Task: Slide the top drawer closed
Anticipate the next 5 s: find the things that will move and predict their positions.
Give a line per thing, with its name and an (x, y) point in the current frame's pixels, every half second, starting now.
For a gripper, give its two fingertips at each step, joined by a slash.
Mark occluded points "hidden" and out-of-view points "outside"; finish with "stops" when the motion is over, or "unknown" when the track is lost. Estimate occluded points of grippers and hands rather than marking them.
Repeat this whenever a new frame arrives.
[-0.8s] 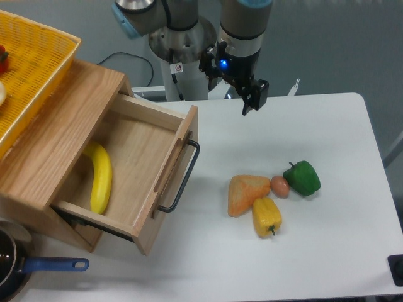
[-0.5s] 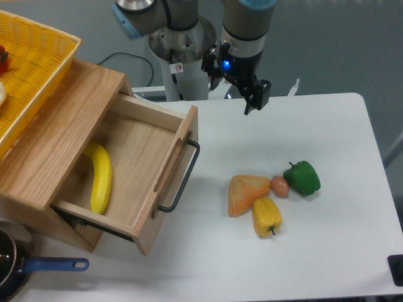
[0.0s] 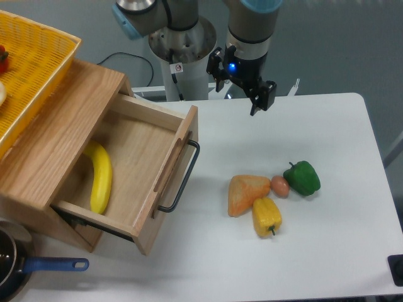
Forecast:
wooden drawer with black handle: (130, 171) (130, 171) (130, 171) (130, 171) (130, 171) (130, 171) (128, 170) (123, 169) (114, 165) (104, 161) (91, 157)
yellow banana: (100, 176) (100, 176) (100, 176) (100, 176) (100, 176) (100, 176) (99, 175) (94, 174) (87, 172) (77, 169) (64, 165)
gripper: (252, 113)/(221, 91) (269, 105)/(235, 87) (283, 114)/(244, 106) (288, 139)/(247, 138) (255, 162)/(215, 160) (247, 152)/(208, 149) (243, 150)/(204, 147) (239, 151)/(201, 148) (229, 152)/(190, 150) (218, 153)/(179, 150) (206, 153)/(167, 149)

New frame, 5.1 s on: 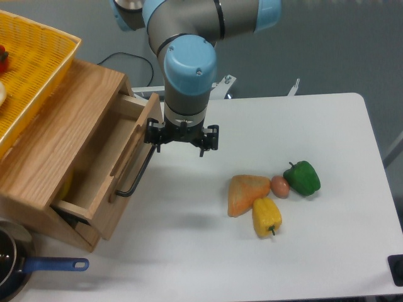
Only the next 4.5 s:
wooden drawer with black handle: (88, 155) (76, 152) (69, 149) (64, 147) (61, 146) (58, 144) stops
gripper: (201, 153)/(162, 149) (187, 154)/(148, 149) (179, 153)/(140, 148) (176, 151)/(137, 146) (172, 151)/(134, 145) (167, 150)/(129, 145) (174, 149)/(135, 144) (203, 149)/(165, 141) (247, 140)/(213, 124) (294, 124)/(263, 103)

